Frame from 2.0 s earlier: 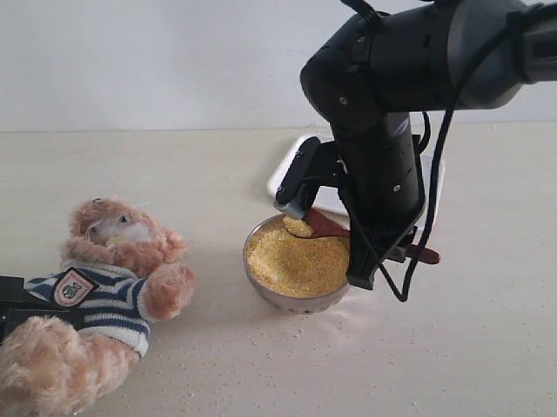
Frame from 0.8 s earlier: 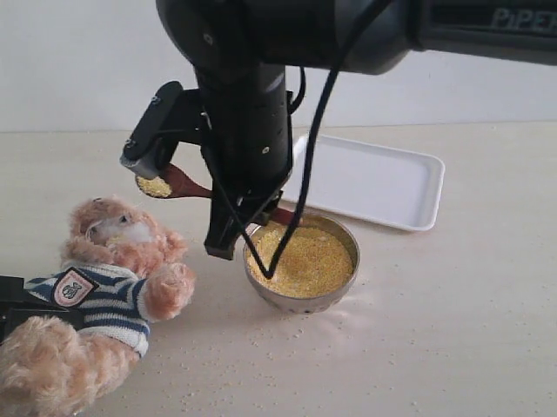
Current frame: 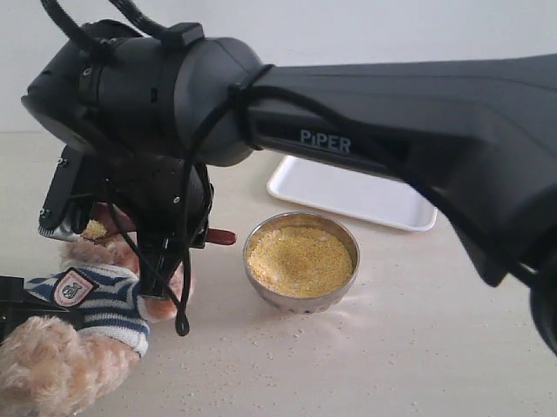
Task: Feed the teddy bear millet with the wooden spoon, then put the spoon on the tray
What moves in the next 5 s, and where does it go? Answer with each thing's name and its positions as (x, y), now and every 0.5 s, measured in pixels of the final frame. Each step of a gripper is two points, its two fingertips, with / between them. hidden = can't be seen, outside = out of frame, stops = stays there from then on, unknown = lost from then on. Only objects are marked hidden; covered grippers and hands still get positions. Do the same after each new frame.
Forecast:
dark red wooden spoon: (157, 228) (152, 215) (178, 239) (175, 225) hidden hidden hidden (171, 202) (245, 185) (338, 206) (342, 207)
right gripper: (190, 240)/(191, 228) (184, 225)/(186, 213) (217, 248)/(218, 236) (213, 231)/(213, 219) (198, 209)/(198, 196) (189, 201)/(189, 189) (190, 202)/(190, 190) (201, 211)/(203, 199) (280, 200)/(283, 187) (374, 215)/(375, 202) (374, 208)/(372, 195)

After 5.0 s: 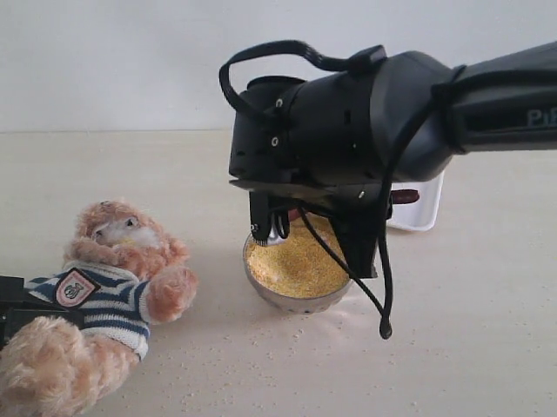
dark red wooden spoon: (342, 207) (352, 228) hidden (346, 265) (335, 264) (326, 264) (327, 266) (327, 269) (336, 266) (335, 255) (337, 256)
metal bowl of millet: (301, 262) (301, 262) (301, 262) (294, 265) (290, 266) (286, 268) stops
right gripper: (374, 208)/(372, 195) (390, 221)/(386, 208) (385, 235)/(381, 222) (378, 265)/(375, 253) (367, 265)/(365, 253) (359, 266)/(357, 254) (360, 271)/(359, 258) (362, 275)/(362, 263) (370, 274)/(371, 262) (371, 265)/(373, 253) (374, 271)/(377, 259)

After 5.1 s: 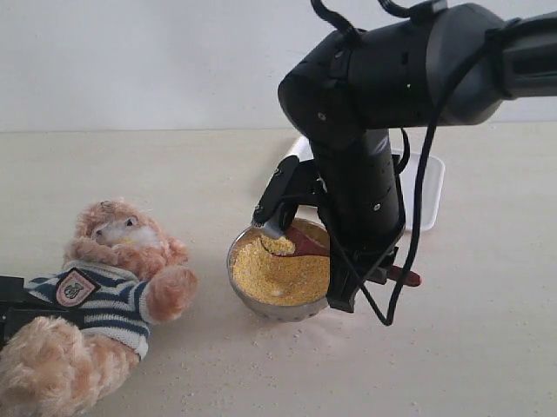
dark red wooden spoon: (338, 257) (335, 256) (321, 252) (282, 239) (223, 214) (175, 224) (165, 224) (164, 220) (166, 219) (167, 222) hidden
right gripper: (374, 273)/(378, 261) (373, 272)/(377, 260) (359, 269)/(363, 257) (323, 257)/(327, 245) (267, 237)/(272, 224) (217, 242)/(221, 230) (203, 239)/(206, 227) (199, 231)/(201, 219) (201, 227)/(202, 215) stops

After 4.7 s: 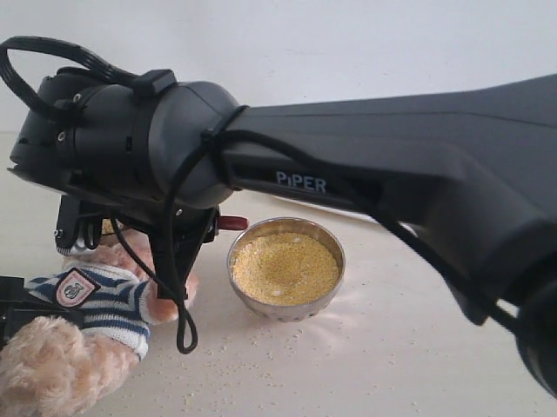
dark red wooden spoon: (167, 223) hidden hidden hidden hidden (174, 148) (311, 152) (428, 169) (389, 155) (391, 165) (387, 171)
right gripper: (202, 229)/(203, 217) (200, 221)/(200, 209) (198, 213)/(198, 201) (186, 201)/(186, 189) (184, 197)/(184, 185) (207, 176)/(211, 163) (345, 194)/(354, 185) (453, 226)/(466, 221) (401, 190)/(412, 186) (398, 197)/(409, 194) (392, 203)/(404, 199)

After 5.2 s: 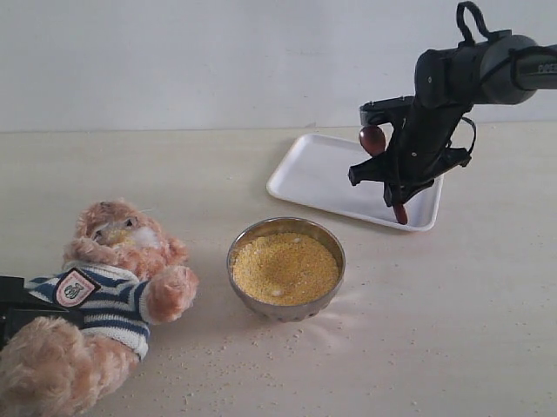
dark red wooden spoon: (386, 173) (381, 176) (377, 180) (373, 183) stops
right gripper: (390, 205)/(402, 202) (424, 202)/(442, 200) (458, 199)/(483, 199) (492, 196)/(523, 197) outside outside outside outside outside outside outside

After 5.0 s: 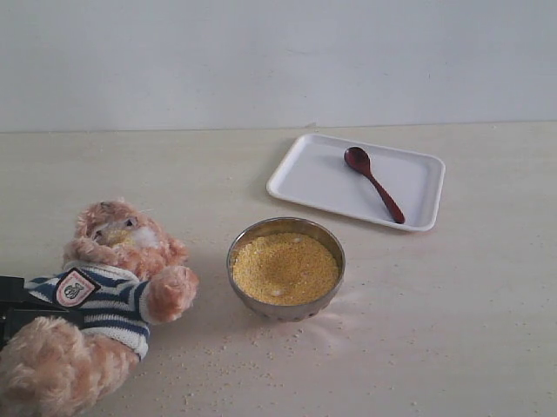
teddy bear in striped sweater: (96, 308) (96, 308) (96, 308) (94, 313) (101, 318) (114, 317) (117, 315) (112, 315) stops
left gripper: (84, 319)/(70, 313) (84, 319)/(70, 313) (84, 319)/(70, 313) (88, 323)/(75, 319) (105, 325)/(90, 328) (90, 294)/(70, 324) (52, 247)/(37, 299) outside outside outside outside

